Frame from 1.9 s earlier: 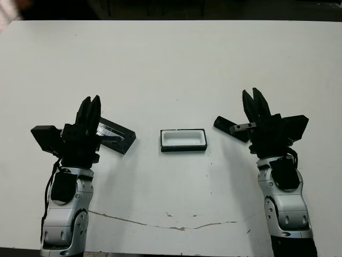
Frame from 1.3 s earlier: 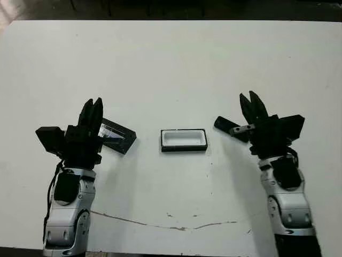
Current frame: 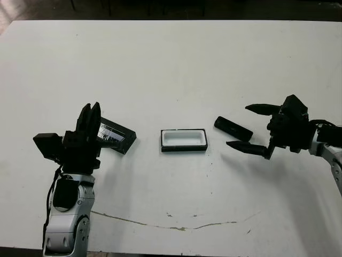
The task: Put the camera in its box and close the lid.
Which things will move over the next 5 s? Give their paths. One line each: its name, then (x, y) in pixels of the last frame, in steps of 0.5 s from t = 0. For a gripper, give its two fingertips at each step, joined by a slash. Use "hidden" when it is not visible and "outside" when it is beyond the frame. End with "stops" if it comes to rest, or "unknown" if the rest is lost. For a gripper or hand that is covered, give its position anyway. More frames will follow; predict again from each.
black pocket camera: (233, 129) (233, 129) (233, 129) (233, 129) (233, 129) (232, 129) (231, 130) (229, 131) (227, 131) (219, 121) (202, 112)
right gripper: (226, 142)/(245, 108) (227, 146)/(244, 116) (227, 146)/(242, 119) (226, 143)/(240, 119) (225, 143)/(239, 120) (223, 143)/(238, 121) (223, 143)/(236, 123) (224, 142)/(233, 126) (224, 140)/(231, 127) (219, 130)/(225, 117) (204, 122)/(208, 106)

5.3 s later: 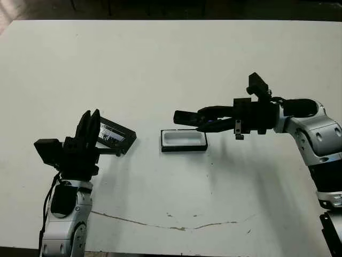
black pocket camera: (193, 119) (191, 125) (189, 131) (189, 134) (188, 136) (186, 135) (185, 136) (184, 137) stops
right gripper: (196, 129)/(198, 111) (194, 134)/(195, 116) (192, 140)/(191, 121) (192, 143)/(190, 125) (191, 145)/(189, 127) (190, 144)/(188, 126) (189, 144)/(187, 127) (188, 146)/(185, 128) (186, 147)/(184, 130) (186, 143)/(183, 123) (188, 128)/(191, 86)

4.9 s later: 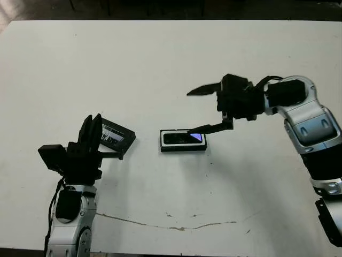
black box lid: (110, 134) (110, 134) (110, 134) (110, 134) (110, 134) (103, 138) (89, 146) (85, 153) (85, 153) (84, 155) (84, 158)
left gripper: (91, 115)/(99, 114) (82, 101)/(92, 102) (81, 75)/(89, 81) (98, 74)/(103, 83) (103, 93)/(107, 99) (101, 112)/(102, 118) (88, 124)/(89, 130) (81, 126)/(81, 133) (74, 123)/(76, 130) (69, 132)/(68, 139) (69, 135)/(68, 142)
right gripper: (187, 132)/(186, 95) (199, 114)/(214, 74) (214, 105)/(229, 89) (217, 103)/(223, 96) (219, 102)/(225, 96) (221, 103)/(227, 96) (221, 104)/(226, 97) (220, 104)/(225, 97) (219, 106)/(224, 99) stops

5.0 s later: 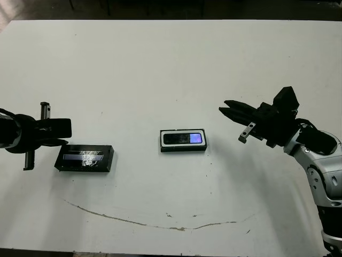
black box lid: (84, 158) (84, 170) (86, 173) (87, 173) stops
left gripper: (69, 135)/(68, 142) (68, 147)/(68, 154) (55, 123)/(60, 130) (57, 117)/(59, 134) (71, 128)/(65, 161) (84, 139)/(70, 188) (90, 143)/(73, 197) (85, 145)/(70, 196) (81, 148)/(69, 195) (83, 153)/(75, 192) (82, 156)/(79, 188)
right gripper: (219, 108)/(224, 101) (218, 109)/(223, 102) (218, 110)/(223, 103) (218, 110)/(224, 103) (219, 111)/(224, 104) (220, 112)/(225, 105) stops

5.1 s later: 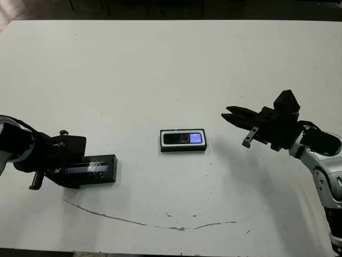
black box lid: (89, 171) (98, 141) (121, 109) (139, 124) (146, 125) (154, 127) (161, 128) (169, 128) (175, 128) (180, 131) (185, 137)
left gripper: (82, 157)/(80, 187) (90, 135)/(97, 161) (111, 109)/(126, 131) (131, 122)/(140, 143) (138, 123)/(144, 144) (147, 125)/(152, 146) (153, 126)/(157, 148) (161, 125)/(164, 147) (166, 125)/(169, 147) (171, 126)/(174, 146) (177, 127)/(178, 145)
right gripper: (221, 115)/(226, 108) (220, 115)/(224, 108) (217, 112)/(222, 106) (231, 99)/(237, 93) (235, 97)/(240, 92) (235, 97)/(241, 92) (235, 98)/(241, 92) (235, 98)/(241, 92) (236, 99)/(242, 93) (237, 99)/(243, 94) (239, 100)/(245, 94)

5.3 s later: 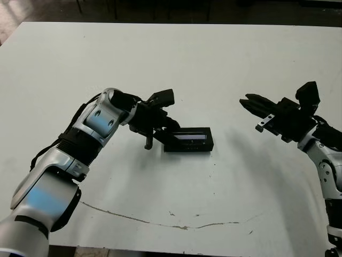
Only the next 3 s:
left gripper: (180, 127)/(181, 145) (180, 128)/(180, 147) (175, 128)/(177, 149) (159, 126)/(168, 152) (122, 115)/(135, 129) (85, 103)/(102, 106) (63, 96)/(83, 93)

